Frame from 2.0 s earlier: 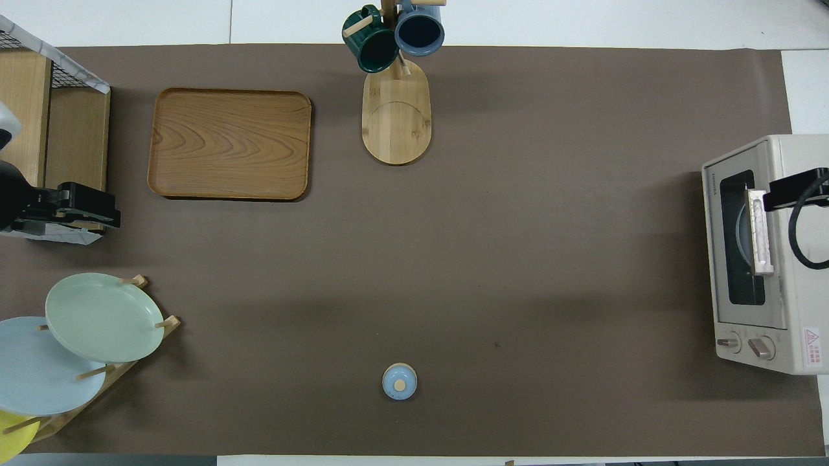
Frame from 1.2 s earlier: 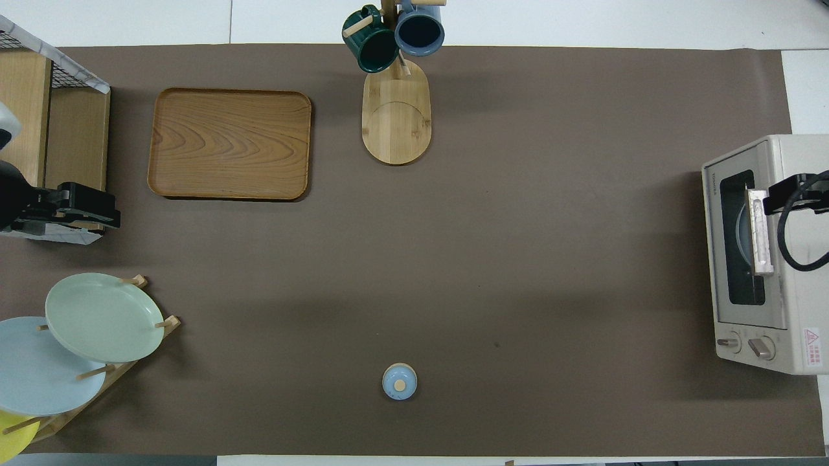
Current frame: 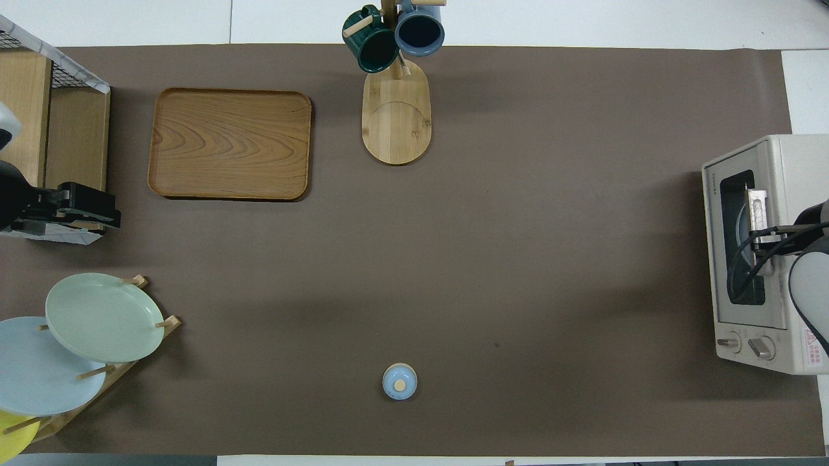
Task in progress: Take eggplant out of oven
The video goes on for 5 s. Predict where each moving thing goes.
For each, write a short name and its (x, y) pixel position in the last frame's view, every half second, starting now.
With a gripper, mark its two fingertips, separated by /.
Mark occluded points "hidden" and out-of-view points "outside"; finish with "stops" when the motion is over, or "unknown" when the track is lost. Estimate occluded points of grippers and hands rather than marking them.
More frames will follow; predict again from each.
toaster oven door: (744, 237) (736, 237) (693, 239) (676, 241) (670, 243) stops
light blue plate: (775, 236) hidden hidden hidden hidden (731, 233) (729, 230) (702, 227) (589, 220) (451, 230) (404, 243)
purple eggplant: hidden hidden hidden hidden hidden hidden hidden hidden (530, 215) (466, 234) hidden
robot's right gripper: (762, 250)/(762, 250) (743, 248)/(743, 248) (658, 234)/(658, 234) (626, 235)/(625, 235) (619, 229)/(619, 229) (705, 232)/(680, 229) (694, 233)/(672, 232) (674, 242)/(671, 242) (534, 230)/(533, 230) (387, 231)/(385, 230) (363, 237)/(357, 236)

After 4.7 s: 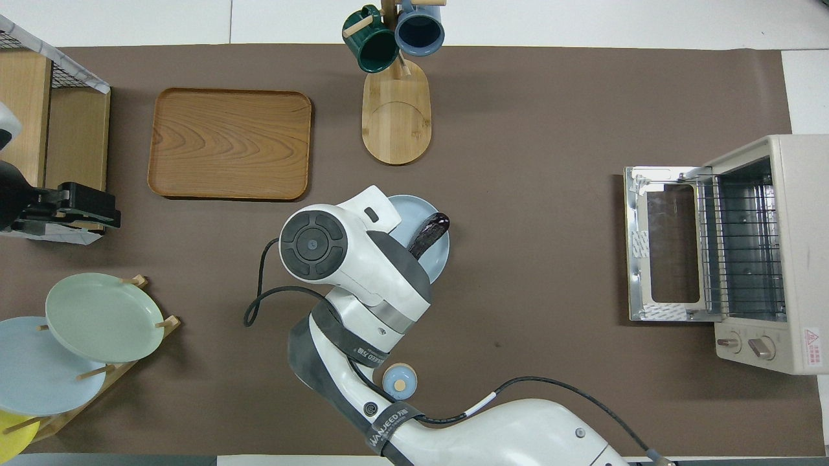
toaster oven door: (670, 243) (670, 243) (670, 243) (670, 243) (676, 242) (706, 239) (738, 237) stops
purple eggplant: (417, 249) hidden (399, 245) (399, 245) (399, 245) (399, 245) (401, 242) (319, 192) (242, 153) (220, 143) (224, 144)
robot's left gripper: (111, 218)/(39, 225) (111, 218)/(39, 225) (119, 219)/(47, 226) (289, 230)/(228, 238) (407, 238)/(358, 247) (429, 246)/(385, 253) (420, 254)/(402, 256) (340, 203)/(327, 205) (227, 168)/(215, 169) (229, 150)/(214, 151) (218, 141)/(170, 144)
robot's right gripper: (358, 241)/(356, 241) (369, 233)/(350, 231) (481, 201)/(477, 201) (570, 228)/(569, 228) (620, 229)/(620, 229) (690, 217)/(688, 218) (775, 210)/(766, 213) (811, 189)/(769, 199) (806, 207)/(735, 216) (822, 214)/(752, 217) (818, 215)/(749, 218)

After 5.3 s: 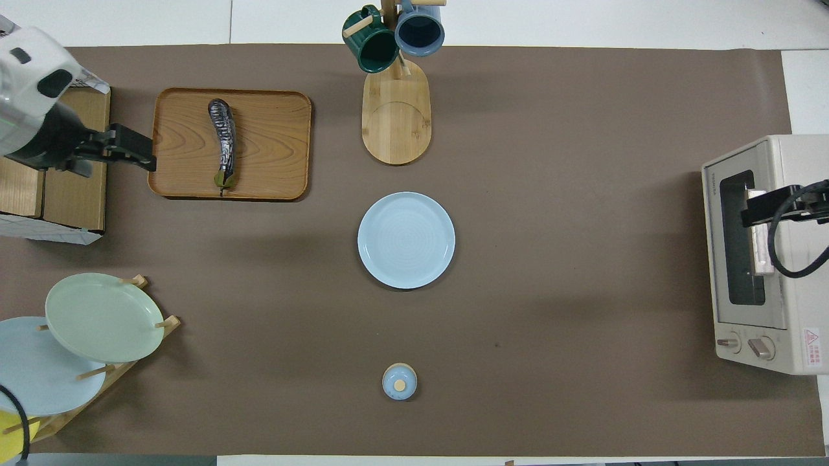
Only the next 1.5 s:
robot's left gripper: (151, 161)/(90, 166) (123, 235)/(56, 241) (110, 233)/(40, 239) unknown

